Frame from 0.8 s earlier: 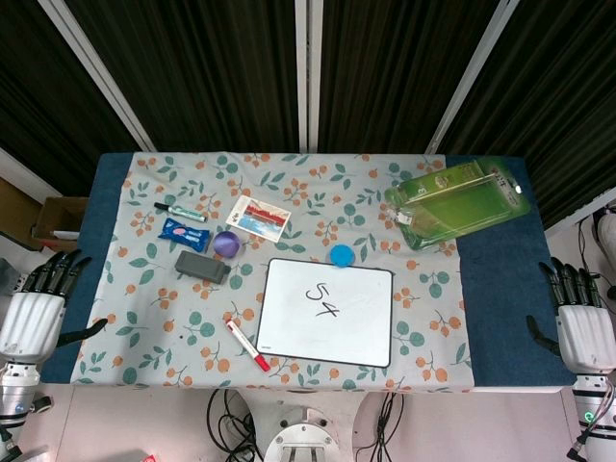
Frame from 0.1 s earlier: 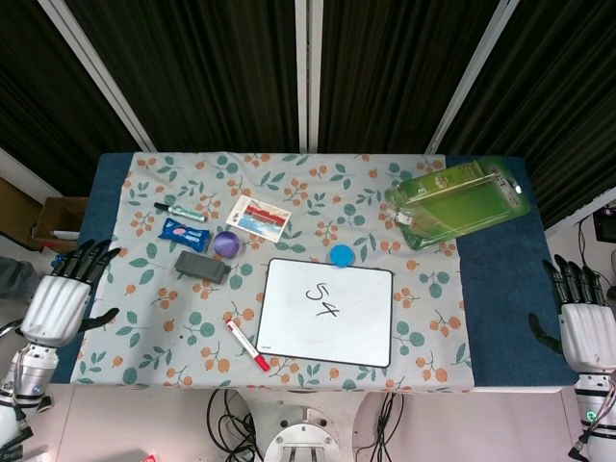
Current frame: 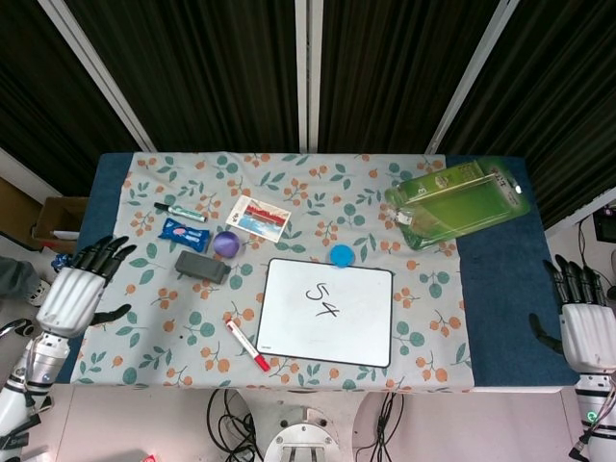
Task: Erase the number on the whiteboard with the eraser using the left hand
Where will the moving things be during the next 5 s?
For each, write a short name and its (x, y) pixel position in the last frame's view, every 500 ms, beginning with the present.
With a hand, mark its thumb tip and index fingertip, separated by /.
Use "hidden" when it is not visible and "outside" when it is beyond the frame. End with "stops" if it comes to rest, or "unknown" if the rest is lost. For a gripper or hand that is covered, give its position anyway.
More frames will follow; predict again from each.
grey whiteboard eraser: (202, 267) (202, 267) (202, 267) (202, 267) (202, 267) (202, 265) (200, 264) (236, 297) (288, 312) (311, 312) (319, 305)
left robot hand: (130, 306)/(136, 246) (175, 291)/(193, 244) (187, 288)/(205, 248) (193, 286)/(211, 251) (198, 283)/(214, 253) (199, 279)/(212, 253) (199, 276)/(210, 251) (232, 309)/(248, 284) (281, 323)/(301, 300) (302, 323)/(325, 300) (311, 317)/(333, 293)
right robot hand: (532, 314)/(545, 260) (549, 317)/(566, 263) (548, 316)/(564, 263) (548, 315)/(564, 263) (548, 315)/(564, 262) (546, 315)/(562, 262) (547, 315)/(563, 262) (547, 314)/(564, 262) (555, 315)/(575, 263) (560, 316)/(581, 264) (564, 316)/(585, 265)

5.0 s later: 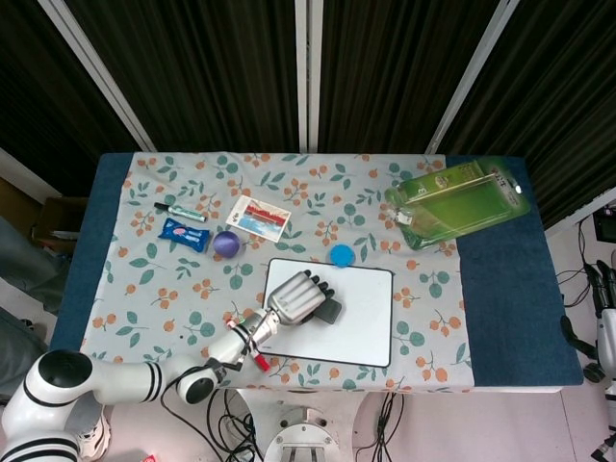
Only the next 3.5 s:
grey whiteboard eraser: (319, 305) (313, 281) (315, 276) (326, 300) (319, 323) (264, 306) (208, 291) (174, 290)
left robot hand: (311, 317)/(333, 293) (307, 293)/(327, 268) (310, 287)/(329, 262) (319, 311)/(341, 286) (311, 335)/(335, 310) (260, 319)/(278, 294) (207, 304)/(219, 278) (174, 303)/(185, 276)
right robot hand: (564, 316)/(585, 265) (567, 316)/(589, 265) (568, 316)/(591, 265) (566, 316)/(588, 265) (563, 314)/(584, 264) (560, 313)/(579, 263) (557, 314)/(575, 263) (554, 315)/(572, 264)

